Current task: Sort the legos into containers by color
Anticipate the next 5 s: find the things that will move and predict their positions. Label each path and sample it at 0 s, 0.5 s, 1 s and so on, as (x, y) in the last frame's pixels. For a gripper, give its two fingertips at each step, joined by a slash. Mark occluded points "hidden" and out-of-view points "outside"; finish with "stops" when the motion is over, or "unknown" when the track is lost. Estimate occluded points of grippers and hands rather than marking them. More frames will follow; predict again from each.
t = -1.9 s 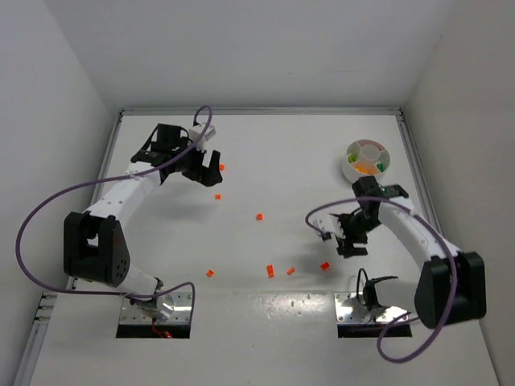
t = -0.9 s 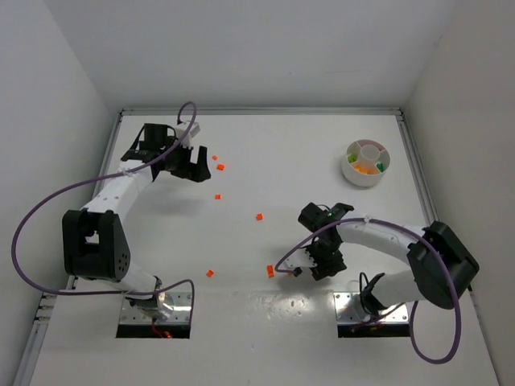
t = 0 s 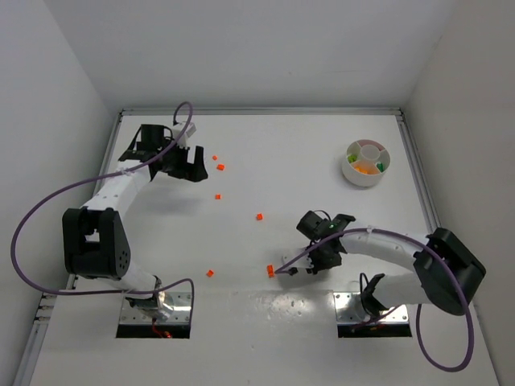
robot's left gripper: (185, 169)/(207, 175) (188, 166)/(209, 171) (192, 165)/(212, 169) (192, 165)/(212, 168) (192, 165)/(212, 168) (183, 163)/(205, 167) (173, 162)/(195, 166) (174, 166)/(195, 170) (176, 167)/(196, 171) (174, 169)/(194, 172) (167, 170)/(187, 172)
robot's right gripper: (327, 267)/(325, 263) (302, 200)/(303, 196) (339, 130)/(342, 128) (369, 141)/(372, 139) (366, 150)/(371, 149) (354, 154)/(363, 148) (299, 253)/(296, 241) (300, 267)/(297, 262) (295, 273)/(289, 262) (292, 278)/(286, 269) (284, 270)/(284, 268)

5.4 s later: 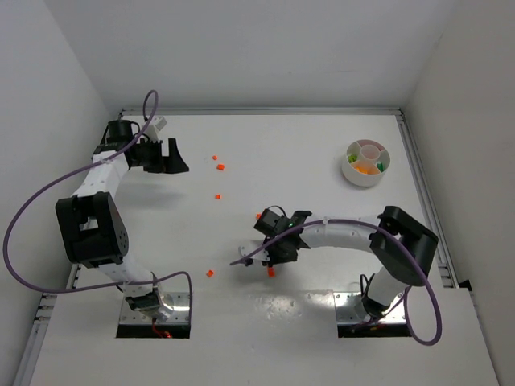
robot's left gripper: (169, 167)/(188, 168) (169, 166)/(188, 167) (169, 165)/(188, 166) (169, 165)/(188, 166) (170, 165)/(189, 165) (172, 164)/(190, 164) (172, 164)/(191, 163) (179, 162)/(199, 163) (178, 163)/(199, 164) (176, 163)/(198, 164) (170, 163)/(192, 163)
robot's right gripper: (283, 261)/(282, 258) (282, 227)/(284, 214) (296, 234)/(299, 225) (296, 228)/(297, 226) (313, 178)/(314, 177) (373, 145)/(374, 144) (367, 154)/(374, 149) (367, 155)/(374, 151) (368, 155)/(373, 151) (304, 190)/(307, 185) (272, 224)/(277, 218)

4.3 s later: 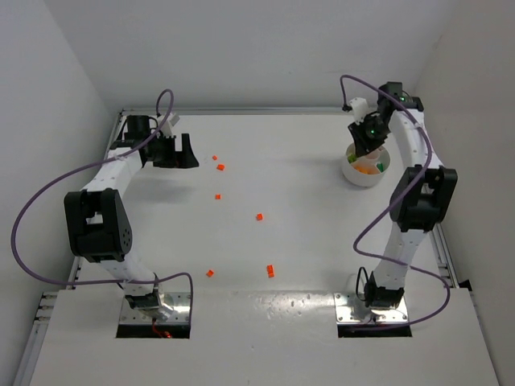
robot's left gripper: (178, 163)/(199, 164) (173, 163)/(195, 163) (167, 167)/(190, 165) (164, 170)/(186, 167) (164, 169)/(186, 167) (165, 169)/(187, 167) (165, 169)/(187, 166) (166, 169)/(187, 166) (166, 168)/(187, 165) (174, 164)/(196, 164) (191, 153)/(214, 158)
robot's right gripper: (357, 156)/(361, 153) (276, 222)/(280, 216) (260, 229)/(265, 221) (253, 222)/(258, 215) (250, 216)/(258, 206) (258, 221)/(265, 212) (259, 217)/(269, 206) (258, 212)/(267, 201) (260, 206)/(262, 203) (308, 198)/(311, 195) (338, 171)/(341, 169)

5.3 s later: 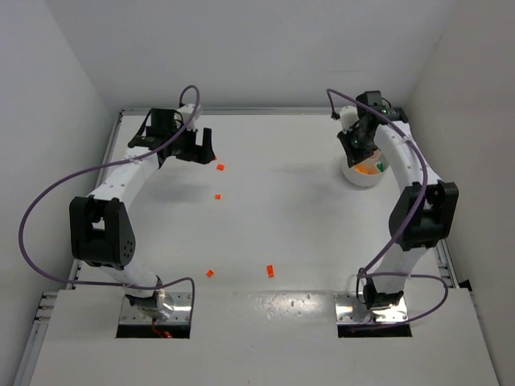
robot's left gripper: (192, 151)/(215, 157) (190, 152)/(214, 158) (190, 152)/(213, 158) (190, 153)/(213, 159) (183, 154)/(207, 158) (175, 151)/(199, 154) (167, 155)/(191, 156) (164, 162)/(188, 163) (163, 163)/(187, 164) (164, 164)/(187, 164) (169, 159)/(191, 159)
robot's right gripper: (351, 165)/(354, 163) (367, 149)/(370, 148) (368, 153)/(376, 151) (328, 190)/(332, 186) (289, 257)/(285, 248) (278, 265)/(268, 257) (282, 266)/(269, 262) (278, 270)/(264, 266) (275, 271)/(270, 270) (276, 248)/(274, 246) (326, 161)/(327, 158)

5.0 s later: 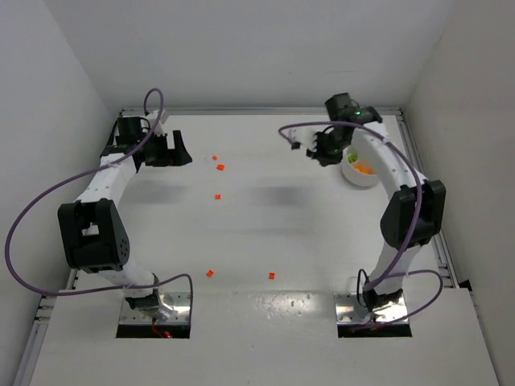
robot's left gripper: (169, 159)/(191, 159) (169, 158)/(191, 158) (169, 158)/(191, 158) (170, 160)/(192, 159) (171, 156)/(193, 156) (165, 158)/(187, 157) (164, 160)/(186, 160) (162, 160)/(185, 160) (164, 157)/(186, 156) (164, 149)/(186, 148) (173, 150)/(195, 149)
robot's right gripper: (321, 165)/(321, 162) (363, 155)/(364, 153) (370, 152)/(371, 150) (368, 154)/(372, 147) (300, 244)/(293, 237) (276, 267)/(265, 263) (277, 272)/(264, 267) (277, 278)/(267, 273) (273, 279)/(269, 277) (271, 241)/(270, 239) (354, 130)/(355, 128)

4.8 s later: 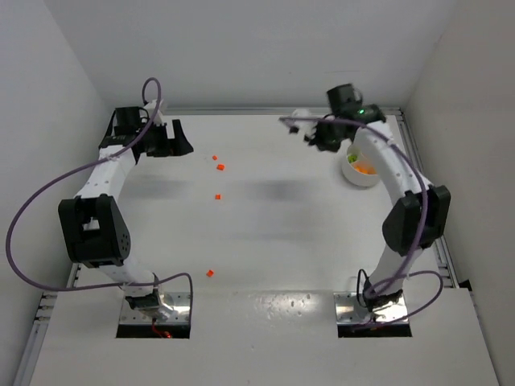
robot's left gripper: (171, 149)/(193, 149) (172, 149)/(194, 148) (172, 148)/(194, 148) (172, 150)/(194, 149) (162, 146)/(184, 144) (149, 152)/(171, 149) (145, 155)/(168, 151) (142, 158)/(164, 155) stops
robot's right gripper: (319, 149)/(319, 146) (367, 145)/(368, 143) (370, 155)/(373, 151) (349, 155)/(351, 150) (237, 250)/(232, 242) (220, 265)/(213, 256) (223, 278)/(213, 265) (216, 276)/(209, 267) (213, 275)/(209, 269) (210, 274)/(209, 272) (212, 267)/(211, 265)

